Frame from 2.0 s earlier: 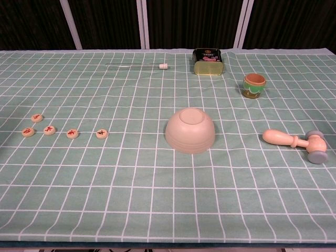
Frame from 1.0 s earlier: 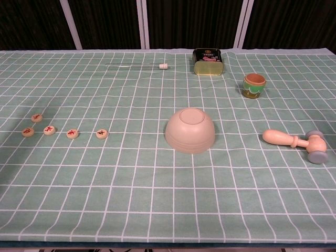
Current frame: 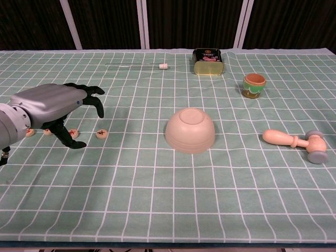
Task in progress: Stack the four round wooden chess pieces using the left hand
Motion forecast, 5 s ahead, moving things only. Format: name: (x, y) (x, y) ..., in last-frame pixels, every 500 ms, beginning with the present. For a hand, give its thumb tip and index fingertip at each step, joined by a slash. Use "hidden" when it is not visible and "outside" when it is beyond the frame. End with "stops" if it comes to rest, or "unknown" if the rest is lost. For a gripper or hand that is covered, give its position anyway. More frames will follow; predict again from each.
round wooden chess piece with black character: (102, 134) (102, 134) (102, 134) (101, 134) (93, 132) (75, 128) (72, 131) stops
five-fingered robot hand: (85, 145)/(101, 117) (97, 140)/(107, 121) (100, 143)/(107, 129) (100, 140)/(105, 130) (93, 138)/(98, 128) (74, 134)/(80, 123) (71, 137)/(77, 127) (72, 137)/(77, 127) (70, 135)/(76, 125) (71, 136)/(78, 126) (67, 134)/(75, 121)

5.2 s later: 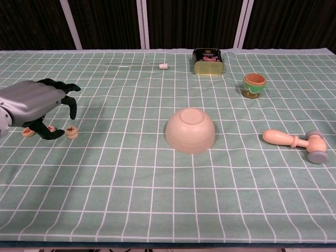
round wooden chess piece with red character: (49, 130) (49, 130) (49, 130) (49, 130) (48, 131) (54, 122) (64, 124) (68, 127) stops
five-fingered robot hand: (64, 132)/(72, 118) (50, 129)/(59, 114) (48, 133)/(55, 122) (48, 135)/(53, 125) (47, 136)/(52, 126) (52, 127)/(58, 117) (62, 129)/(68, 119) (66, 132)/(73, 122) (66, 133)/(73, 122) (66, 131)/(73, 120) (50, 130)/(58, 116)

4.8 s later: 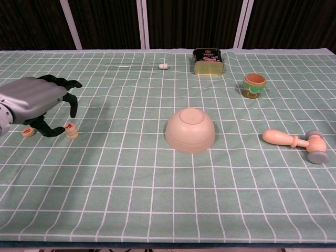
round wooden chess piece with red character: (28, 132) (28, 132) (28, 132) (29, 131) (41, 124) (58, 119) (66, 124) (69, 125) stops
five-fingered robot hand: (64, 129)/(72, 117) (29, 131)/(37, 115) (26, 136)/(33, 124) (27, 138)/(33, 127) (38, 130)/(44, 119) (55, 125)/(62, 114) (62, 130)/(69, 119) (65, 130)/(72, 119) (56, 125)/(64, 112) (33, 119)/(41, 106) (29, 120)/(36, 108)

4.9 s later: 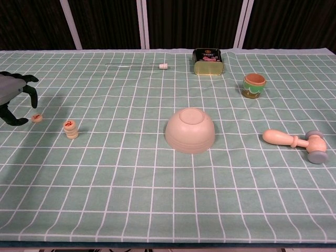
round wooden chess piece with red character: (37, 118) (37, 118) (37, 118) (37, 118) (44, 115) (62, 108) (65, 115) (66, 117) (67, 121) stops
five-fingered robot hand: (27, 120)/(35, 107) (34, 122)/(39, 110) (36, 123)/(41, 113) (36, 124)/(40, 114) (43, 120)/(47, 110) (60, 113)/(66, 102) (63, 121)/(69, 110) (63, 123)/(70, 113) (64, 126)/(72, 115) (62, 122)/(75, 106) outside

